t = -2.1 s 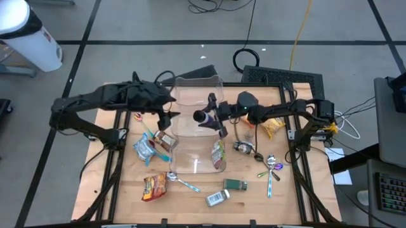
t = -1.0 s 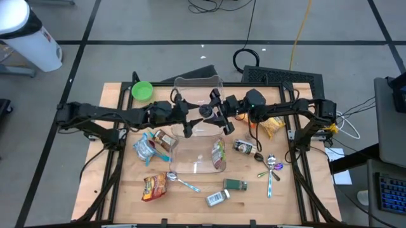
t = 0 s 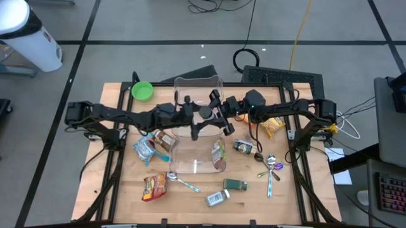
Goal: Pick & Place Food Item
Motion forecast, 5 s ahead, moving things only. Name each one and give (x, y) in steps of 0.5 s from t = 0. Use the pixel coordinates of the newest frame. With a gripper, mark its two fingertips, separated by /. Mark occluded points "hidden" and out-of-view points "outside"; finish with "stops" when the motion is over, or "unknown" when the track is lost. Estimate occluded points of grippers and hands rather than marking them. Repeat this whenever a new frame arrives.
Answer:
robot's left gripper: (210, 108)/(213, 121) (205, 108)/(208, 121) (205, 105)/(208, 119) (196, 102)/(200, 117) (194, 105)/(198, 118) (203, 110)/(206, 123) (208, 111)/(210, 124) (208, 108)/(210, 121) stops

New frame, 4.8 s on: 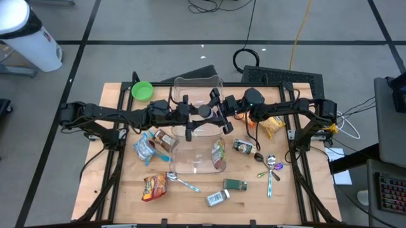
purple spice jar with black lid: (206, 112) (206, 111) (206, 111) (205, 110) (201, 112) (202, 116) (206, 120) stops
robot's left gripper: (208, 111)/(209, 119) (208, 110)/(209, 118) (208, 110)/(209, 118) (205, 109)/(206, 116) (199, 113)/(201, 120) (198, 117)/(199, 124) (200, 121)/(201, 128) (198, 121)/(199, 127) (198, 121)/(199, 127) (198, 119)/(200, 128) (195, 113)/(197, 125)
robot's right gripper: (204, 122)/(200, 112) (203, 121)/(199, 110) (203, 120)/(199, 107) (203, 116)/(200, 103) (206, 119)/(202, 106) (207, 123)/(204, 110) stops

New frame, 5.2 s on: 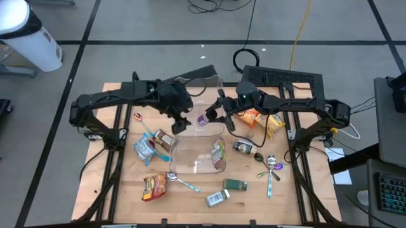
purple spice jar with black lid: (207, 117) (211, 115) (214, 115) (214, 115) (214, 114) (215, 116) (216, 123) (216, 126) stops
robot's left gripper: (189, 112)/(191, 124) (179, 109)/(180, 124) (182, 118)/(182, 132) (183, 104)/(186, 117) (178, 92)/(184, 104) (177, 89)/(183, 101) (179, 92)/(184, 104) stops
robot's right gripper: (208, 120)/(206, 111) (212, 117)/(211, 109) (213, 117)/(213, 110) (212, 112)/(214, 104) (210, 114)/(213, 106) (210, 118)/(213, 111) (213, 125)/(215, 118) (212, 128)/(215, 121) (213, 129)/(214, 122) stops

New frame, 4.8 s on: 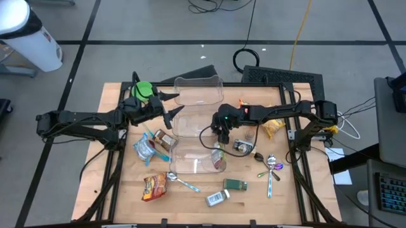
robot's left gripper: (180, 94)/(184, 105) (180, 94)/(184, 105) (180, 94)/(184, 105) (180, 94)/(184, 105) (180, 94)/(185, 106) (181, 96)/(185, 107) (184, 110)/(186, 122) (175, 127)/(177, 139) (163, 141)/(165, 154) (165, 160)/(168, 172) (155, 171)/(162, 177)
robot's right gripper: (212, 131)/(213, 124) (213, 132)/(214, 123) (212, 132)/(213, 123) (212, 132)/(213, 121) (211, 128)/(212, 117) (212, 131)/(211, 120) (206, 138)/(204, 127) (209, 151)/(205, 140) (217, 152)/(214, 140) (220, 151)/(218, 138) (220, 150)/(218, 137)

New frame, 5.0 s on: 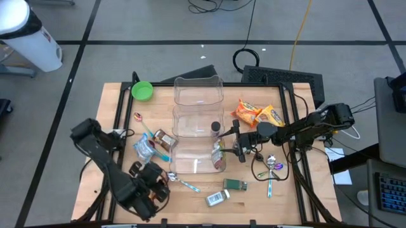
robot's left gripper: (155, 171)/(162, 177) (152, 163)/(158, 168) (147, 172)/(153, 179) (158, 199)/(163, 206) (153, 207)/(158, 214) (150, 202)/(154, 209) (152, 194)/(156, 202) (152, 190)/(156, 198) (150, 190)/(154, 197) (149, 190)/(149, 191) (142, 189)/(142, 189)
robot's right gripper: (220, 150)/(218, 137) (219, 147)/(218, 135) (219, 147)/(218, 135) (219, 147)/(218, 135) (225, 158)/(222, 145) (228, 163)/(225, 151) stops

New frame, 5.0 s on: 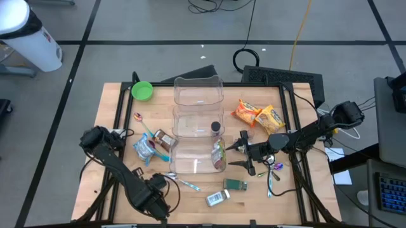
red and orange chip bag: (156, 187) (171, 180) (186, 172) (198, 167) (202, 165) (203, 152) (207, 148) (211, 151) stops
robot's left gripper: (142, 189)/(142, 189) (153, 184)/(153, 184) (178, 176)/(178, 176) (195, 166)/(195, 166) (195, 165)/(195, 165) (204, 143)/(204, 143) (208, 146)/(208, 146) (212, 150)/(212, 150) (212, 150)/(212, 150) (214, 150)/(214, 150) (214, 145)/(213, 145)
robot's right gripper: (228, 164)/(226, 151) (234, 174)/(230, 161) (228, 177)/(223, 164) (221, 173)/(217, 160) (220, 172)/(217, 159) (221, 159)/(219, 145) (227, 143)/(222, 131) (220, 142)/(213, 132) (216, 145)/(210, 135) (215, 143)/(213, 141) (214, 142)/(214, 142)

